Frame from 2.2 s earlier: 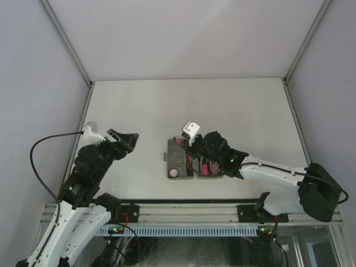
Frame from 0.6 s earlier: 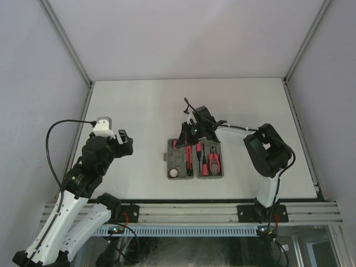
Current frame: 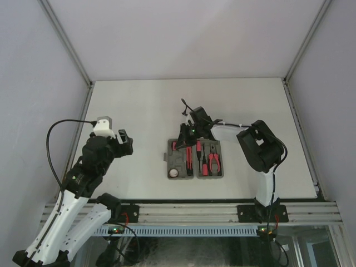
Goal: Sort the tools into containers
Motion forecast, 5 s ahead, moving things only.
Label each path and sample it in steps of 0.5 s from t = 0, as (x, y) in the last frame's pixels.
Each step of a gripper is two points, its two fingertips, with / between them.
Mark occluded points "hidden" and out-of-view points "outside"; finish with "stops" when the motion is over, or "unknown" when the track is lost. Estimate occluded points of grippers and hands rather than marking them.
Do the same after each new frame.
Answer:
robot's left gripper: (114, 140)/(131, 139) (114, 141)/(131, 139) (114, 141)/(131, 140) (114, 141)/(131, 140) (115, 141)/(132, 140) (132, 142)/(146, 141) (152, 147)/(163, 146) (163, 154)/(169, 153) (165, 157)/(168, 156) stops
robot's right gripper: (176, 146)/(177, 146) (174, 145)/(175, 145) (175, 145)/(179, 145) (179, 142)/(185, 142) (184, 131)/(191, 130) (211, 138)/(220, 137) (221, 150)/(229, 152) (220, 151)/(228, 152) stops

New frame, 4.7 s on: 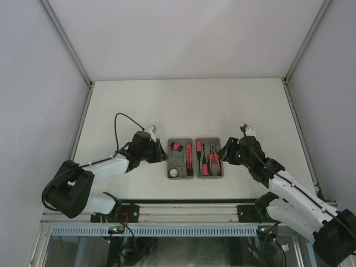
robot's right gripper: (219, 152)/(226, 154) (218, 153)/(226, 155) (222, 154)/(231, 157) (223, 156)/(233, 161) (221, 153)/(230, 159) (217, 155)/(226, 160) (215, 156)/(223, 160) (214, 155)/(223, 158) (211, 152)/(220, 155) (201, 152)/(209, 152) (194, 155)/(201, 155)

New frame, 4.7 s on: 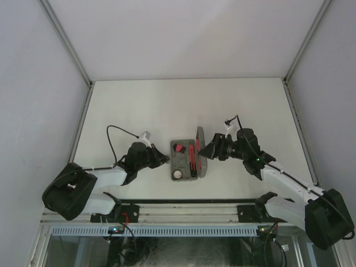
grey plastic tool case: (189, 157) (188, 158) (187, 159) (185, 162) (184, 162) (184, 162) (182, 162) stops
robot's right gripper: (198, 153)/(205, 153) (193, 157)/(199, 157) (191, 159)/(197, 159) (196, 156)/(205, 157) (192, 156)/(205, 157) (189, 163)/(198, 164) (187, 162)/(194, 163) stops

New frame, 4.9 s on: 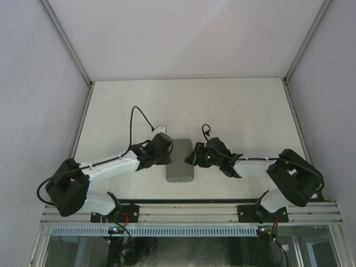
robot's left gripper: (167, 159)/(169, 159) (167, 158)/(169, 158) (169, 157)/(170, 157) (166, 154)/(172, 155) (154, 157)/(169, 156) (159, 160)/(173, 158) (161, 158)/(172, 157) (162, 157)/(171, 157) (164, 156)/(170, 156) (158, 153)/(166, 153) (152, 161)/(167, 159)

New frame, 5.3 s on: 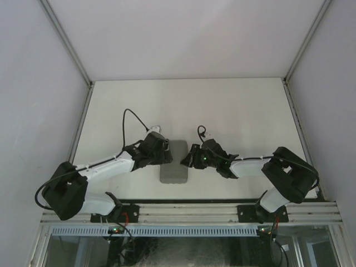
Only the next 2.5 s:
robot's left gripper: (159, 160)/(171, 158) (161, 159)/(169, 158) (162, 159)/(169, 158) (156, 153)/(168, 153) (131, 137)/(150, 134) (116, 148)/(135, 143)
robot's right gripper: (182, 163)/(187, 163) (182, 163)/(187, 163) (182, 163)/(187, 164) (184, 163)/(191, 163) (202, 147)/(218, 145) (222, 152)/(240, 151)

